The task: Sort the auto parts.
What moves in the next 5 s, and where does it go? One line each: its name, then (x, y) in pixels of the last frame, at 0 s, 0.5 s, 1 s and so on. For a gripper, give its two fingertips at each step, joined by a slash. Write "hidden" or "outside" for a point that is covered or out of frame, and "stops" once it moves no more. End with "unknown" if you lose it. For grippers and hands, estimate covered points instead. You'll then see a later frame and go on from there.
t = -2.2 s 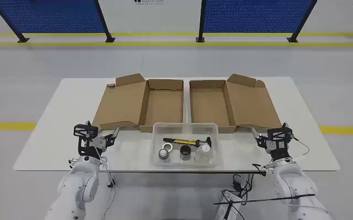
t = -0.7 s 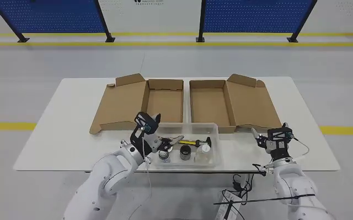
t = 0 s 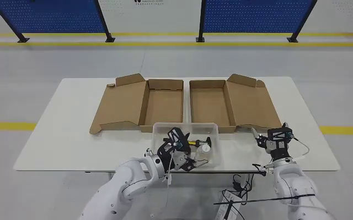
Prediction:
clear plastic bottle with white cap: (204, 154) (204, 154) (204, 154) (204, 154) (203, 150) (202, 145) (191, 124) (173, 122) (166, 127) (162, 118) (157, 106)
robot's left gripper: (189, 135)/(208, 168) (191, 135)/(211, 166) (194, 137)/(212, 167) (197, 140)/(215, 170) (202, 144)/(212, 159) (201, 135)/(212, 150) (188, 114)/(201, 127) (167, 109)/(182, 123) (163, 117)/(177, 133) (158, 107)/(173, 120) (154, 95)/(169, 104)

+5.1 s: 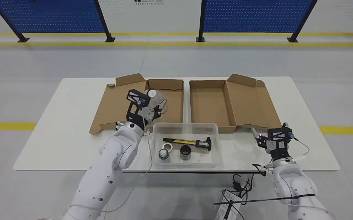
clear plastic bottle with white cap: (156, 103) (154, 106) (153, 109) (154, 111) (153, 112) stops
robot's left gripper: (153, 94)/(168, 102) (147, 96)/(162, 102) (150, 101)/(164, 107) (151, 104)/(165, 110) (150, 105)/(163, 112) (147, 106)/(164, 114) (142, 103)/(168, 115) (145, 97)/(173, 111) (153, 100)/(180, 121) (169, 126)/(190, 153) (170, 127)/(191, 153)

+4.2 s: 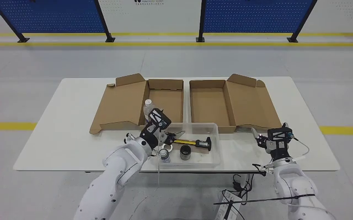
robot's left gripper: (162, 112)/(186, 137) (169, 127)/(190, 154) (170, 127)/(191, 153) (174, 125)/(196, 152) (173, 130)/(195, 154) (169, 130)/(191, 153) (168, 132)/(189, 153) (176, 139)/(188, 151) (179, 142)/(189, 152) (182, 145)/(190, 154) (186, 149)/(186, 149)

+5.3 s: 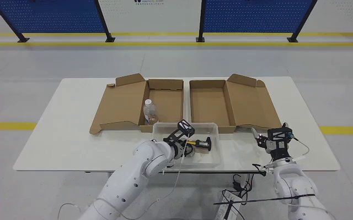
black-topped hollow metal cylinder: (189, 151) (192, 147) (193, 152) (192, 159) (191, 155) (190, 148) (182, 127) (177, 114) (175, 107) (175, 111) (174, 114)
robot's left gripper: (187, 147)/(188, 147) (190, 144)/(191, 145) (191, 147)/(191, 148) (190, 155)/(191, 156) (190, 157)/(190, 158) (188, 144)/(189, 145) (179, 123)/(180, 123) (174, 109)/(175, 110) (172, 105)/(173, 106) (173, 108)/(174, 109) (171, 111)/(172, 112)

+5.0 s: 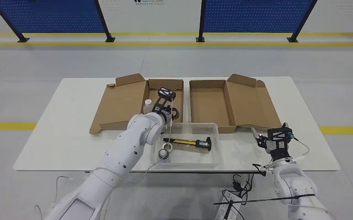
robot's left gripper: (171, 111)/(172, 112) (171, 115)/(172, 116) (172, 115)/(173, 116) (166, 112)/(180, 119) (168, 105)/(192, 122) (174, 114)/(197, 138) (171, 135)/(194, 160) (160, 140)/(179, 165) (158, 144)/(175, 163) (159, 146)/(174, 162) (160, 147)/(172, 159)

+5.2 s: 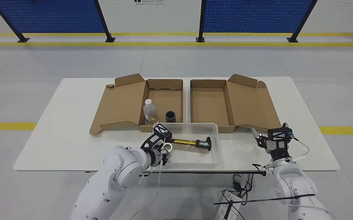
silver cylindrical part with white top: (164, 156) (164, 155) (164, 155) (164, 155) (165, 154) (166, 148) (170, 144) (170, 144) (170, 137) (173, 123) (176, 110)
robot's left gripper: (160, 147)/(173, 160) (160, 147)/(173, 160) (159, 148)/(172, 161) (160, 148)/(172, 160) (163, 150)/(171, 158) (164, 143)/(173, 152) (169, 137)/(178, 147) (169, 137)/(178, 147) (167, 132)/(176, 142) (167, 117)/(177, 125) (177, 103)/(186, 112)

